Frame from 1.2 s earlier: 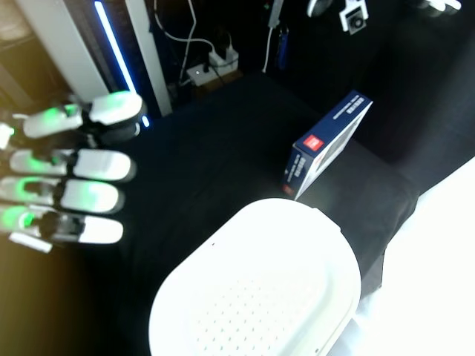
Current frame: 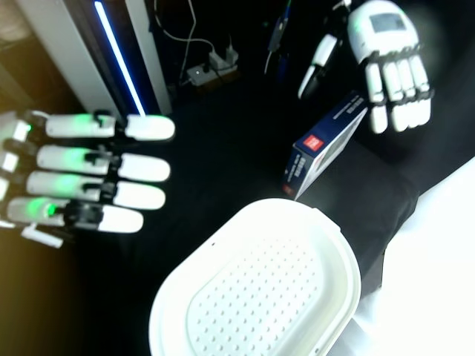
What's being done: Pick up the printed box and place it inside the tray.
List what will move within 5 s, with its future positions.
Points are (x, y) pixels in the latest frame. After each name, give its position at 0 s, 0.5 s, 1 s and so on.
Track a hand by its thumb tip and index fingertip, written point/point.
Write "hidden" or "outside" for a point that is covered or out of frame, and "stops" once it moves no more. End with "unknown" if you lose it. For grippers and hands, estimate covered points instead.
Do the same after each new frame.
printed calculator box: (327, 145) (325, 144) (313, 140) (313, 128) (307, 112) (289, 104) (271, 106) (251, 110) (244, 112) (250, 122) (244, 146)
left robot hand: (141, 141)/(174, 128) (145, 144)/(174, 128) (145, 147)/(174, 131) (148, 143)/(171, 123) (172, 128)/(195, 100) (202, 124)/(237, 94) (219, 130)/(260, 104) (225, 134)/(276, 107) (226, 137)/(262, 126) (226, 139)/(256, 137) (222, 136)/(254, 130)
right robot hand: (300, 97)/(379, 133) (306, 109)/(369, 150) (326, 105)/(347, 141) (326, 89)/(347, 123) (321, 70)/(342, 109) (310, 65)/(329, 108) (297, 71)/(313, 117) (278, 81)/(295, 131) (272, 85)/(290, 139) (239, 57)/(318, 112) (248, 48)/(356, 87)

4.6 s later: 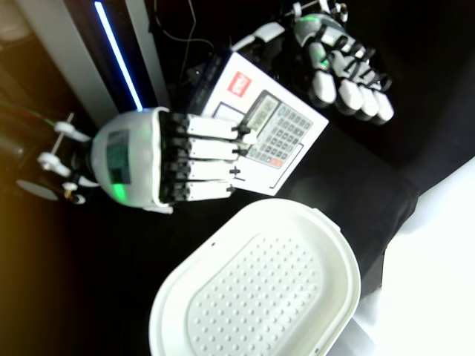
printed calculator box: (252, 124) (242, 152) (232, 180) (233, 200) (227, 210) (225, 233) (224, 266) (226, 275) (227, 272) (231, 279) (235, 287)
left robot hand: (226, 139)/(256, 138) (221, 135)/(253, 128) (215, 130)/(251, 119) (223, 158)/(254, 148) (218, 171)/(251, 162) (200, 183)/(244, 174) (178, 206)/(239, 202) (180, 219)/(285, 206) (197, 211)/(311, 179) (214, 178)/(306, 135) (223, 135)/(287, 85)
right robot hand: (232, 50)/(325, 105) (252, 48)/(363, 83) (272, 46)/(402, 61) (262, 43)/(383, 60) (260, 43)/(379, 64) (265, 45)/(380, 69) (264, 44)/(373, 75) (267, 48)/(370, 81) (267, 49)/(369, 83) (268, 47)/(371, 83) (268, 43)/(374, 77)

